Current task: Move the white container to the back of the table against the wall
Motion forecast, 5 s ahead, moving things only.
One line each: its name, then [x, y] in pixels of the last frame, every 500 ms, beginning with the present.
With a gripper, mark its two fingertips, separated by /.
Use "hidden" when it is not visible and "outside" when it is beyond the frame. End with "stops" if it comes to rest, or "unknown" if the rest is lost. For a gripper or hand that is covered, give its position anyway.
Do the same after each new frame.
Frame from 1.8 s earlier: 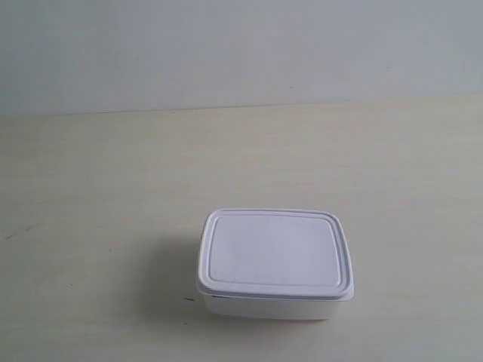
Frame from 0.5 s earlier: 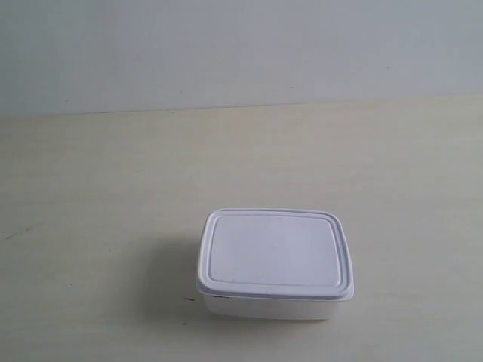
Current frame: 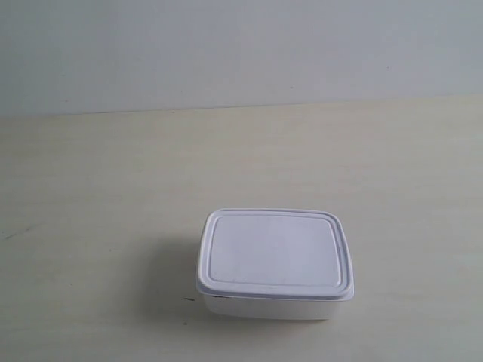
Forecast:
robot's left gripper: outside outside outside outside outside [4, 152]/[4, 152] [63, 119]/[63, 119] [190, 246]/[191, 246] [216, 342]/[217, 342] [240, 339]/[240, 339] [254, 331]/[254, 331]
robot's right gripper: outside outside outside outside [428, 166]/[428, 166] [411, 165]/[412, 165] [420, 114]/[420, 114] [359, 184]/[359, 184] [308, 312]/[309, 312] [322, 327]/[323, 327] [327, 319]/[328, 319]

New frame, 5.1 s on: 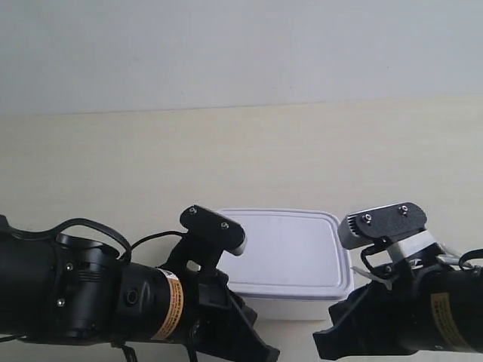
white lidded container: [275, 263] [274, 250] [274, 231] [274, 212] [270, 198] [268, 192] [269, 181] [272, 174] [274, 164] [271, 149] [266, 141]
robot's left gripper: [256, 325]/[257, 325] [232, 294]/[233, 294] [235, 259]/[235, 259] [243, 253]/[244, 253] [245, 237]/[245, 237] [232, 226]/[232, 226] [237, 203]/[237, 204] [239, 203]/[239, 204] [236, 197]/[236, 197] [226, 190]/[226, 190] [203, 187]/[203, 187]
robot's right gripper: [330, 317]/[330, 317] [315, 294]/[315, 294] [297, 271]/[297, 271] [298, 244]/[298, 244] [291, 226]/[291, 226] [308, 220]/[309, 220] [309, 206]/[310, 205] [314, 207]/[315, 206] [302, 190]/[302, 190] [282, 173]/[283, 172] [276, 162]/[276, 162]

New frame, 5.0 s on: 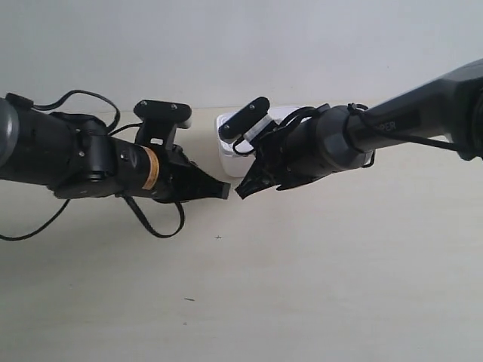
white lidded container: [266, 141] [263, 134] [258, 128] [259, 123] [258, 119] [256, 115] [256, 112] [259, 110] stops
robot's left gripper: [205, 186]/[206, 186] [171, 218]/[172, 218] [123, 247]/[124, 247] [101, 268]/[101, 268] stops
robot's right gripper: [275, 162]/[275, 161] [265, 153]/[265, 153] [252, 148]/[252, 148] [258, 139]/[258, 138] [257, 137]/[257, 137] [252, 129]/[253, 129] [252, 127]/[253, 126] [264, 127]/[265, 127] [261, 126]/[262, 126] [261, 126]/[261, 125] [263, 132]/[263, 131]

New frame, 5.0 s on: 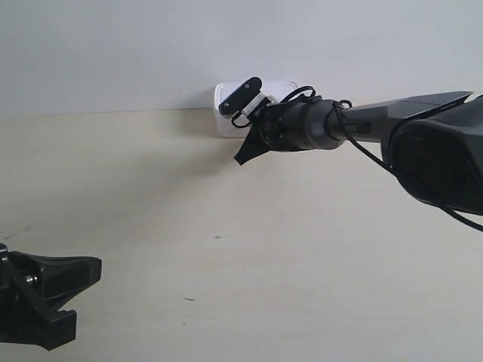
robot's left gripper: [101, 268]/[101, 268] [97, 279]/[98, 279] [62, 299]/[63, 299] [49, 317]/[49, 317] [10, 344]/[10, 344] outside outside outside outside outside outside
robot's right gripper: [263, 132]/[263, 131] [278, 132]/[278, 132] [340, 126]/[340, 125] [430, 160]/[431, 161] outside outside outside outside outside outside outside

